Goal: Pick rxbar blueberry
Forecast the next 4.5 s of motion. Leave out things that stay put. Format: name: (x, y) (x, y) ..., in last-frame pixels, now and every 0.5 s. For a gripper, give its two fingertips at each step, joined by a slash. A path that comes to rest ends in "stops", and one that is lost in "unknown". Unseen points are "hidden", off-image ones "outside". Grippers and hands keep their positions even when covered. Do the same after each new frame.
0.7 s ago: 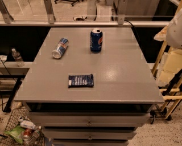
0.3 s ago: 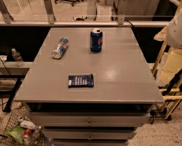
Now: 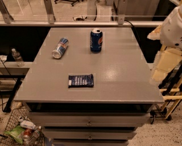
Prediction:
robot gripper: (154, 83)/(148, 37) (131, 85)/(124, 40) (112, 89)/(104, 46) (97, 92)/(90, 54) (89, 93)/(84, 59) (84, 93)/(81, 63) (80, 94)/(78, 67) (80, 90)/(78, 69) (79, 87)/(78, 72) (79, 85)/(78, 73)

